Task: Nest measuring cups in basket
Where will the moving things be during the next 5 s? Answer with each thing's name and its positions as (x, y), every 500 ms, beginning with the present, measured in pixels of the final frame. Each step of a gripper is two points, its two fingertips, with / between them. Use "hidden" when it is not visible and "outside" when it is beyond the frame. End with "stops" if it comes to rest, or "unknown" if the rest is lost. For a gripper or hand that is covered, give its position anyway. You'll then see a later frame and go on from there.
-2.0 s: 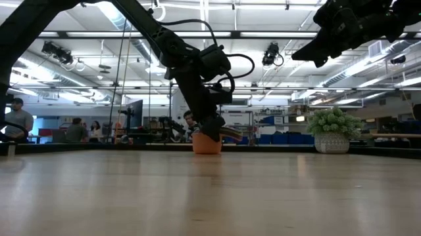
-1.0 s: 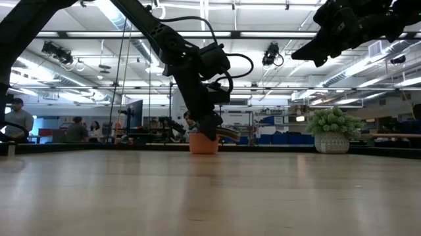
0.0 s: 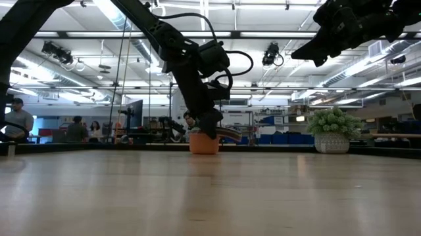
nested measuring cups with orange outer cup: (208, 141) (208, 141) (208, 141) (208, 141) (205, 138) (201, 131) (197, 126) (193, 124) (187, 120) (181, 116) (166, 103)
robot's left gripper: (212, 133)/(215, 137) (212, 133)/(215, 137) (212, 133)/(215, 137) (212, 134)/(214, 137) (209, 131)/(211, 133) (204, 123)/(206, 126) (200, 117)/(202, 119) (197, 118)/(200, 119) (192, 110)/(196, 111) (185, 110)/(189, 111) (172, 95)/(176, 95)
robot's right gripper: (292, 56)/(292, 56) (292, 56)/(292, 56) (292, 56)/(292, 56) (292, 56)/(292, 56) (292, 56)/(292, 56) (291, 53)/(291, 54) (290, 52)/(290, 53) (287, 47)/(286, 48) (293, 34)/(292, 35) (303, 19)/(301, 20) (314, 7)/(312, 9)

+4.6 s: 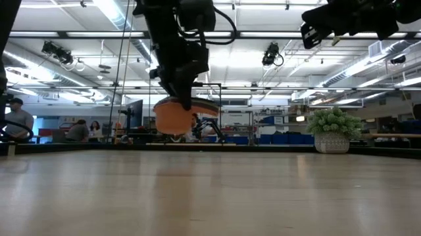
nested measuring cups with orange outer cup: (180, 115) (163, 100) (147, 86) (127, 74) (93, 65) (51, 54) (19, 20) (1, 2) hidden hidden hidden
robot's left gripper: (184, 108)/(188, 108) (171, 91)/(175, 91) (155, 78)/(159, 77) (134, 68)/(139, 66) (106, 58)/(111, 55) (68, 47)/(73, 42) outside outside outside outside outside
robot's right gripper: (305, 16)/(303, 18) (316, 5)/(314, 6) outside outside outside outside outside outside outside outside outside

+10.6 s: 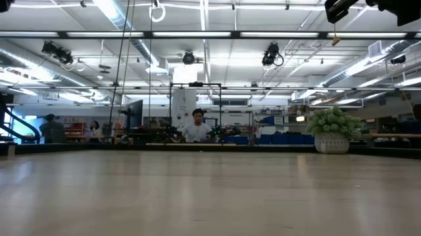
robot's left gripper: outside outside outside outside outside outside outside outside outside outside (71, 8)/outside

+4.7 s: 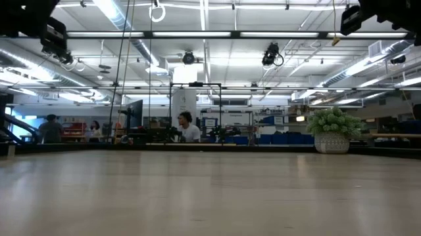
robot's left gripper: outside (76, 11)/(64, 3) (78, 23)/(65, 14) (78, 31)/(65, 23) stops
robot's right gripper: outside outside (345, 30)/(344, 31) (344, 41)/(342, 41) stops

